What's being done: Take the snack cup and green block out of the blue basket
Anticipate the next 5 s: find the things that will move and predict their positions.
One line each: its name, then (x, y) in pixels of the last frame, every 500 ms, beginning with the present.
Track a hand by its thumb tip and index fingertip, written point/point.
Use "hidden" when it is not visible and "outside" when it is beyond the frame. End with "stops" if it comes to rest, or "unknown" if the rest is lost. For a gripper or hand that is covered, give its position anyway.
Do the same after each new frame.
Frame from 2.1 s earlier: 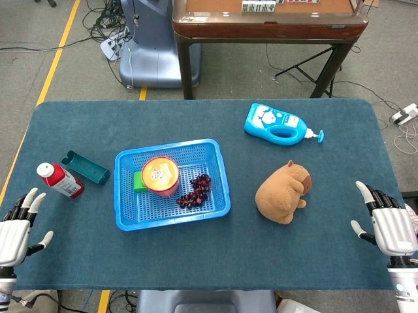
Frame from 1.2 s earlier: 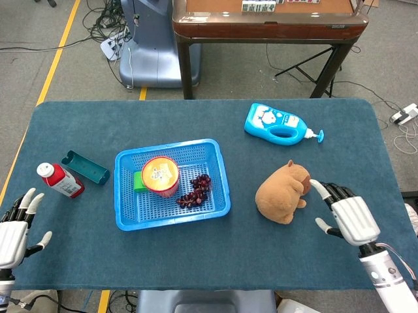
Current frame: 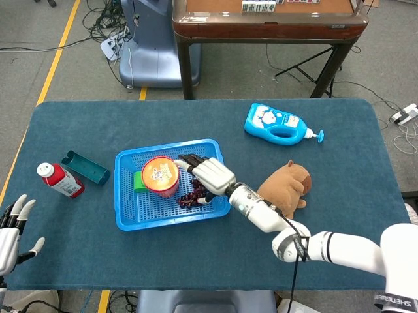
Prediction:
red snack cup: (161, 177) (161, 177) (159, 183) (157, 183) (160, 170) (196, 148) (250, 128) (253, 140) (255, 147) (259, 148) (259, 148)
left hand: (43, 239)/(35, 200) (39, 239)/(30, 201) (37, 241)/(27, 203) (35, 241)/(26, 203) (37, 239)/(28, 201) (41, 238)/(33, 200) (45, 237)/(38, 199) (46, 237)/(39, 199) (47, 235)/(41, 197) (52, 228)/(47, 189) (74, 213)/(75, 177)
right hand: (198, 201)/(174, 161) (178, 195)/(158, 156) (167, 200)/(150, 161) (164, 197)/(148, 162) (167, 187)/(150, 147) (200, 166)/(189, 124) (248, 145)/(247, 103) (254, 153)/(253, 116) (263, 158)/(261, 120) (288, 165)/(287, 127) (323, 187)/(325, 148)

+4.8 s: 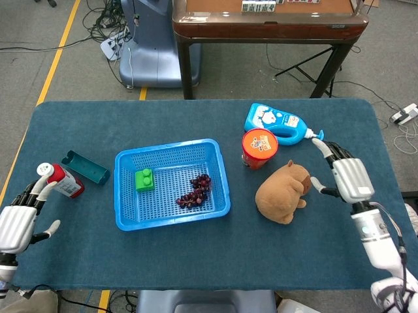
green toy block: (144, 180) (144, 180) (144, 180) (144, 180) (144, 180) (146, 181) (150, 187) (152, 190) stops
left hand: (59, 221)/(56, 183) (97, 200)/(103, 168) (135, 195)/(147, 168) (146, 194)/(159, 167) (141, 196)/(153, 168) (141, 195)/(153, 166) (149, 198)/(165, 170) (149, 201)/(168, 173) (145, 202)/(163, 175) (144, 202)/(160, 178) (146, 201)/(159, 178)
right hand: (312, 178)/(313, 140) (339, 200)/(344, 160) (340, 197)/(347, 156) (344, 196)/(352, 155) (345, 196)/(353, 155) (347, 197)/(355, 156) (348, 197)/(356, 156) stops

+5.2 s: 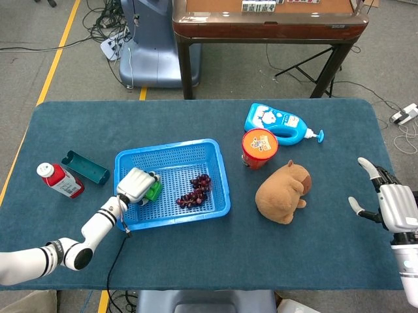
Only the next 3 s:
green toy block: (152, 190) (143, 179) (127, 165) (95, 158) (112, 162) (123, 158) (121, 158)
left hand: (146, 200)/(159, 177) (139, 190)/(148, 167) (125, 177)/(131, 152) (95, 171)/(98, 145) (96, 174)/(99, 139) (85, 188)/(86, 150) (62, 210)/(58, 171)
right hand: (350, 198)/(359, 158) (350, 198)/(359, 158) (351, 198)/(360, 158) (349, 199)/(358, 159) (352, 198)/(361, 159) (358, 201)/(365, 165) (351, 209)/(355, 173)

